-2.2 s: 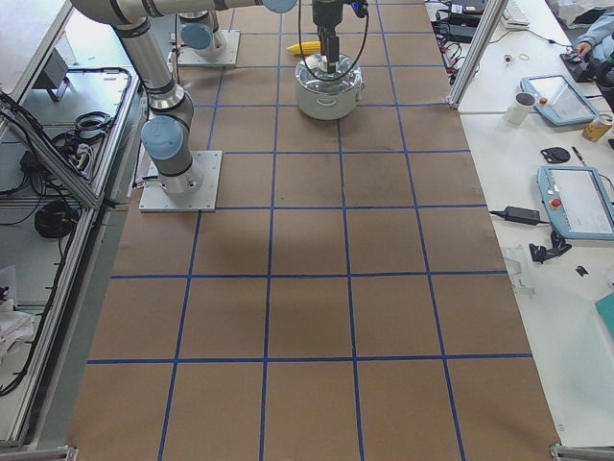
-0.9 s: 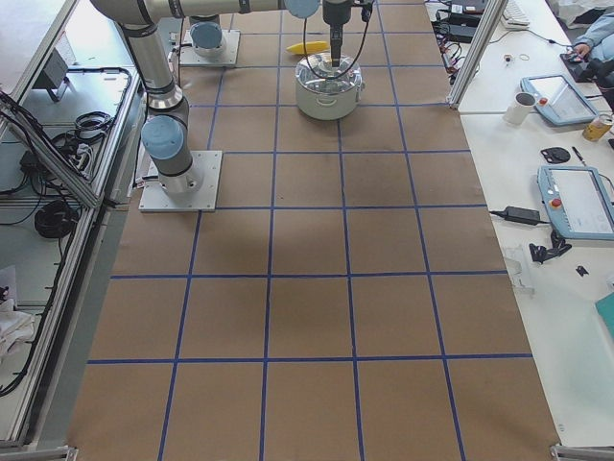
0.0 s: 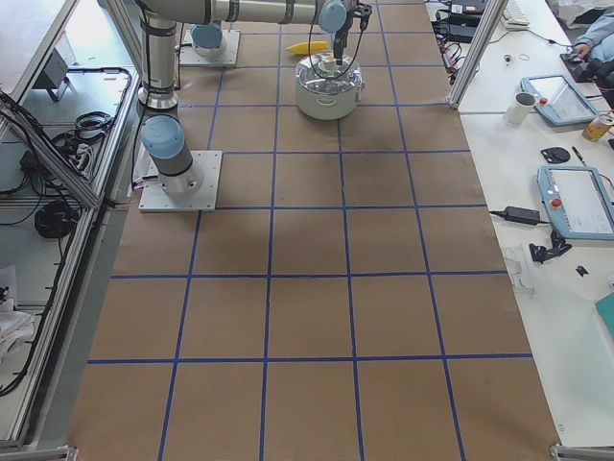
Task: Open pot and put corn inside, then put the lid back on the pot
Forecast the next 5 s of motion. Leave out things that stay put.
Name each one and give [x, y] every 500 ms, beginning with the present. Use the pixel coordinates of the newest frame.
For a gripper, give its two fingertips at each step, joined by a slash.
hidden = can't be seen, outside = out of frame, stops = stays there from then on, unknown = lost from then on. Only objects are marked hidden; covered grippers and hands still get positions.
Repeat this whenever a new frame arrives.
glass pot lid: [328, 72] [328, 72] [328, 72] [328, 72] [328, 72] [332, 79] [337, 87] [342, 96] [340, 103] [337, 110] [335, 117]
yellow corn cob: [308, 47] [308, 47] [308, 47] [308, 47] [308, 47] hidden hidden hidden hidden hidden [320, 73]
robot's left gripper: [316, 16]/[321, 27] [317, 23]/[321, 34] [312, 33]/[316, 43] [307, 37]/[312, 48] [309, 41]/[313, 50] [311, 40]/[313, 45] [315, 20]/[317, 24] [330, 14]/[332, 17] [332, 23]/[336, 24] [328, 53]/[330, 55] [328, 69]/[330, 72]
robot's right gripper: [344, 49]/[340, 65] [338, 55]/[334, 68] [333, 61]/[331, 70] [333, 60]/[330, 70] [330, 62]/[328, 70] [333, 56]/[331, 64] [339, 55]/[340, 63] [339, 79]/[342, 88] [339, 98]/[343, 108] stops

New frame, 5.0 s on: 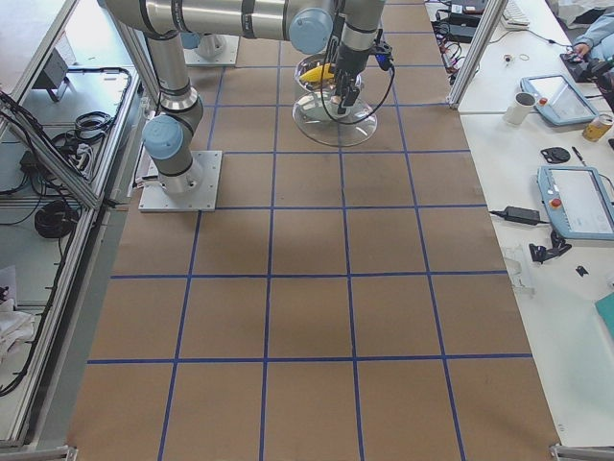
glass pot lid: [335, 117] [338, 106] [341, 95] [344, 84] [339, 76] [333, 69] [329, 63] [328, 65] stops
yellow corn cob: [320, 73] [324, 78] [327, 82] [330, 86] stops
robot's left gripper: [328, 69]/[330, 72] [327, 65]/[333, 72] [335, 44]/[341, 55] [348, 2]/[350, 15] outside outside outside outside stops
robot's right gripper: [337, 102]/[341, 113] [338, 101]/[342, 112] [339, 94]/[342, 105] [339, 67]/[342, 76] [336, 51]/[338, 60] [332, 49]/[334, 58] [328, 54]/[330, 62] [327, 57]/[329, 65] stops

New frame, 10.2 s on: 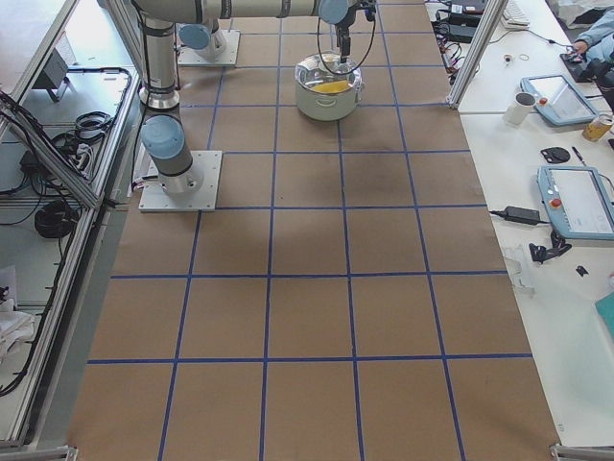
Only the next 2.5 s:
robot's right gripper: [340, 48]/[343, 63] [330, 39]/[337, 52] [328, 39]/[334, 51] [330, 38]/[336, 51] [333, 44]/[340, 57] [333, 47]/[339, 61]

